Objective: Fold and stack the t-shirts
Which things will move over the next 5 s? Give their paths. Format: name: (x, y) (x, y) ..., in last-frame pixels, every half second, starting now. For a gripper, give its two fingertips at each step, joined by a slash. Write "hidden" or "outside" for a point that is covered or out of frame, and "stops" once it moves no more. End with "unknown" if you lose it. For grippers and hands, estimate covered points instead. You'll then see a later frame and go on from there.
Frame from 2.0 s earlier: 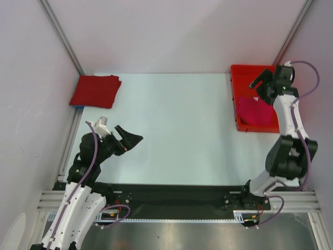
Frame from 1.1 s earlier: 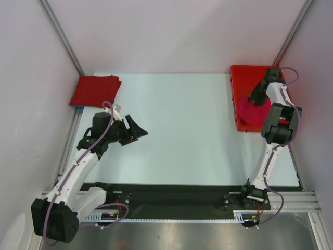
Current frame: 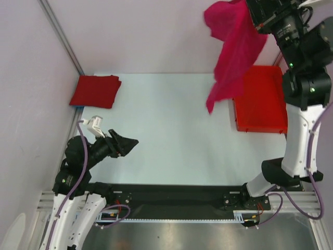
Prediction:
bright pink t-shirt: (235, 47) (204, 99) (183, 147) (168, 183) (168, 182) (171, 169) (171, 137) (166, 139) (166, 139) (166, 138) (165, 132)
robot's left gripper: (128, 140)/(137, 140) (114, 140)/(126, 140) (129, 160)/(142, 156) (134, 168)/(147, 165) (144, 171)/(146, 170) (154, 130)/(154, 130) (126, 126)/(126, 126) (126, 132)/(126, 132) (126, 132)/(126, 132) (127, 133)/(127, 133) (126, 123)/(126, 123)
robot's right gripper: outside (190, 74)/(204, 79) (188, 160)/(201, 161) (194, 163)/(207, 164) (195, 161)/(201, 162) (196, 125)/(196, 125) (176, 97)/(189, 96) (194, 176)/(200, 174) (193, 186)/(197, 185) (199, 186)/(199, 186) (206, 152)/(206, 152)

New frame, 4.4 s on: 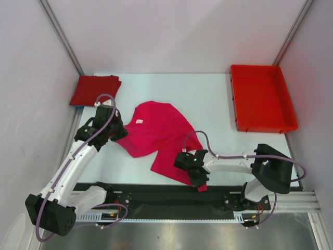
bright pink t-shirt: (166, 139) (165, 133) (167, 129) (169, 121) (172, 80) (162, 76) (166, 124) (167, 127) stops
robot's left gripper: (127, 133)/(127, 133) (126, 127)/(126, 127) (118, 83)/(118, 83) (109, 54)/(109, 54) (108, 2)/(108, 2) (114, 78)/(114, 78) (121, 142)/(122, 142) (105, 157)/(118, 145) (90, 150)/(103, 136) (106, 164)/(112, 157) (109, 163)/(115, 155)
robot's right gripper: (197, 186)/(198, 186) (203, 162)/(203, 162) (239, 104)/(239, 104) (244, 78)/(244, 78) (238, 38)/(238, 38) (229, 97)/(229, 97) (222, 143)/(222, 143) (218, 146)/(225, 147) (149, 151)/(158, 146) (152, 152)/(154, 151) (172, 134)/(174, 134)

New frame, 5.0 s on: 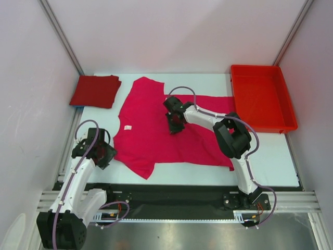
bright pink t-shirt: (168, 128) (176, 124) (177, 123) (177, 123) (177, 123) (176, 123) (174, 124) (171, 127) (168, 129) stops
robot's left gripper: (108, 163)/(114, 155) (113, 162)/(117, 156) (127, 163)/(131, 159) (132, 162)/(136, 157) (136, 158)/(138, 157) (133, 159)/(133, 159) (118, 162)/(118, 162) (94, 151)/(94, 151) (85, 149)/(85, 149) (89, 148)/(89, 148) (90, 146)/(90, 146)
robot's right gripper: (172, 134)/(174, 133) (181, 122)/(183, 122) (185, 118)/(191, 118) (193, 116)/(200, 116) (202, 119)/(209, 119) (207, 124)/(214, 124) (216, 149)/(224, 151) (223, 161)/(229, 164) (222, 170)/(227, 173) (217, 177)/(222, 180) (218, 177)/(221, 178)

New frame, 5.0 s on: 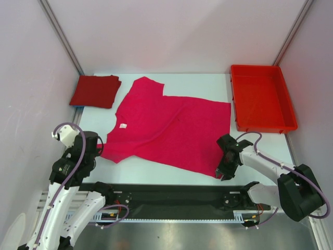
bright pink t-shirt: (168, 129) (166, 126) (152, 116) (127, 127) (125, 149) (159, 154) (168, 137) (168, 129) (169, 128) (169, 131) (170, 133)
robot's left gripper: (90, 147)/(90, 147) (89, 143)/(89, 143) (78, 119)/(78, 119) outside outside (119, 70)/(119, 70) (124, 72)/(124, 72) (122, 67)/(122, 67) (121, 73)/(121, 73) (120, 87)/(120, 87) (120, 99)/(120, 99)
robot's right gripper: (218, 177)/(221, 179) (219, 165)/(219, 165) (227, 116)/(227, 116) (250, 82)/(250, 82) (258, 86)/(258, 86) (211, 101)/(211, 101) (216, 91)/(216, 91) (225, 85)/(225, 85) (223, 90)/(223, 90) (227, 94)/(227, 94) (229, 97)/(229, 97)

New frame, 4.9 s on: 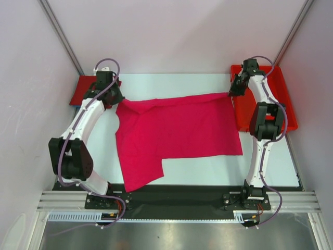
bright pink t-shirt: (170, 133) (170, 134) (170, 136) (170, 137) (170, 137) (170, 137) (170, 137) (169, 137) (167, 136) (163, 135) (163, 135)
robot's left gripper: (120, 99)/(120, 99) (120, 106)/(120, 106) (119, 112)/(119, 112) (119, 126)/(119, 126) (111, 135)/(122, 128) (116, 112)/(125, 107) (117, 107)/(126, 103) (120, 113)/(124, 111) (113, 113)/(113, 113) (108, 113)/(114, 111) (112, 107)/(116, 105)
robot's right gripper: (229, 96)/(229, 96) (230, 99)/(230, 99) (230, 105)/(230, 105) (232, 112)/(232, 112) (230, 115)/(232, 116) (217, 89)/(225, 92) (218, 97)/(223, 98) (219, 99)/(224, 101) (219, 100)/(226, 101) (220, 97)/(226, 98) (219, 98)/(223, 99)

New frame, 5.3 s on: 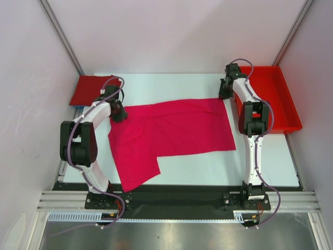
robot's left gripper: (123, 121)/(125, 120) (124, 130)/(126, 128) (124, 130)/(126, 128) (124, 129)/(126, 128) (124, 129)/(126, 128) (124, 129)/(126, 128) (124, 130)/(126, 128) (124, 130)/(126, 128) (122, 131)/(125, 129) (118, 141)/(123, 138) (120, 149)/(124, 145)
robot's right gripper: (220, 99)/(221, 99) (223, 95)/(223, 95) (224, 94)/(227, 94) (218, 96)/(225, 98) (223, 106)/(226, 107) (222, 109)/(226, 110) (223, 110)/(225, 110) (226, 107)/(226, 107) stops

